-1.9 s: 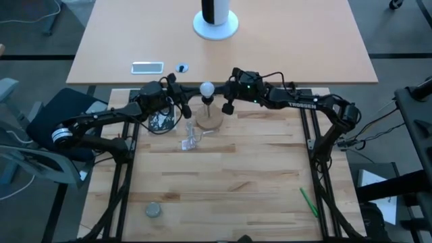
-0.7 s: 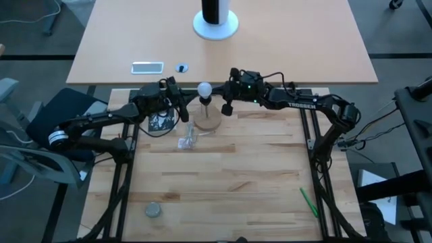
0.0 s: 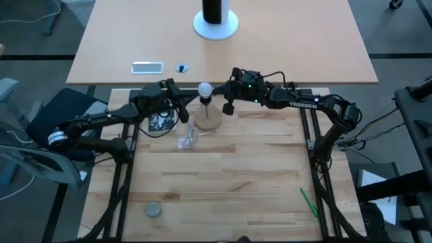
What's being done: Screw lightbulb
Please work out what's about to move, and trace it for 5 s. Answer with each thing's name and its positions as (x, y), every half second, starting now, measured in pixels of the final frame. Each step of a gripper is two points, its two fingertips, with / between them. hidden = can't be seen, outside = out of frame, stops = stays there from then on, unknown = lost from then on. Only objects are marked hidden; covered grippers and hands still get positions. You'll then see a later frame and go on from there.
robot's right gripper: (214, 90)/(214, 90) (211, 95)/(211, 95) (213, 88)/(213, 88) (211, 98)/(211, 98) (214, 89)/(214, 89) (211, 95)/(211, 95) (212, 88)/(212, 88) (212, 93)/(212, 93) (210, 90)/(210, 90) (213, 87)/(213, 87) (214, 87)/(214, 87)

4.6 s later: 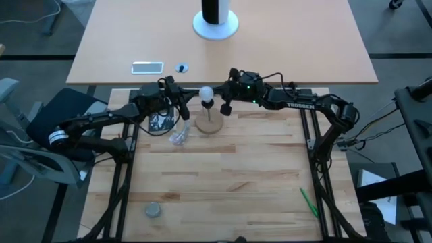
robot's right gripper: (212, 89)/(212, 89) (216, 84)/(216, 84) (218, 87)/(218, 87) (214, 91)/(214, 91) (213, 94)/(213, 94) (215, 98)/(215, 98) (212, 102)/(212, 102) (212, 99)/(212, 99) (213, 98)/(213, 98) stops

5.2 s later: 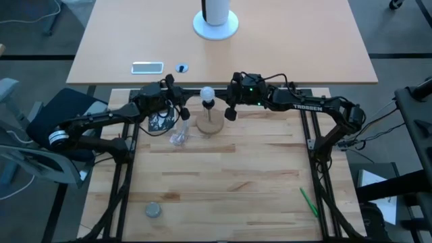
robot's left gripper: (197, 91)/(197, 91) (200, 90)/(200, 90) (202, 94)/(202, 94) (202, 95)/(202, 95) (202, 99)/(202, 99) (198, 89)/(198, 89) (199, 90)/(199, 90) stops

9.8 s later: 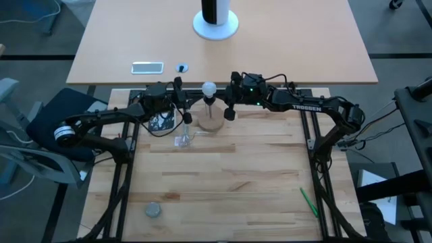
robot's left gripper: (203, 97)/(203, 97) (201, 85)/(201, 85) (203, 88)/(203, 88) (202, 92)/(202, 92) (200, 85)/(200, 85) (203, 92)/(203, 92) (200, 86)/(200, 86) (204, 91)/(204, 91) (201, 89)/(201, 89) (197, 93)/(197, 93) (189, 96)/(189, 96)
robot's right gripper: (213, 94)/(213, 94) (214, 94)/(214, 94) (214, 93)/(214, 93) (216, 90)/(216, 90) (217, 93)/(217, 93) (216, 91)/(216, 91) (219, 91)/(219, 91) (216, 92)/(216, 92) (220, 88)/(220, 88) (217, 81)/(217, 81) (208, 76)/(208, 76)

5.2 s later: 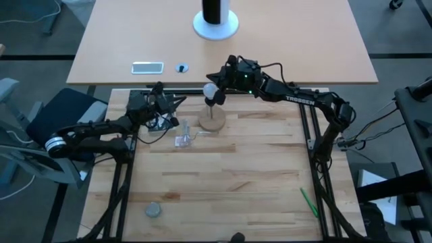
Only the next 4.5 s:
robot's left gripper: (187, 97)/(187, 97) (198, 87)/(198, 87) (210, 86)/(210, 86) (206, 91)/(206, 91) (204, 87)/(204, 87) (206, 96)/(206, 96) (205, 88)/(205, 88) (206, 94)/(206, 94) (203, 91)/(203, 91) (202, 94)/(202, 94)
robot's right gripper: (207, 75)/(207, 75) (208, 86)/(208, 86) (220, 92)/(220, 92) (220, 89)/(220, 89) (224, 92)/(224, 92) (221, 90)/(221, 90) (221, 93)/(221, 93) (222, 89)/(222, 89) stops

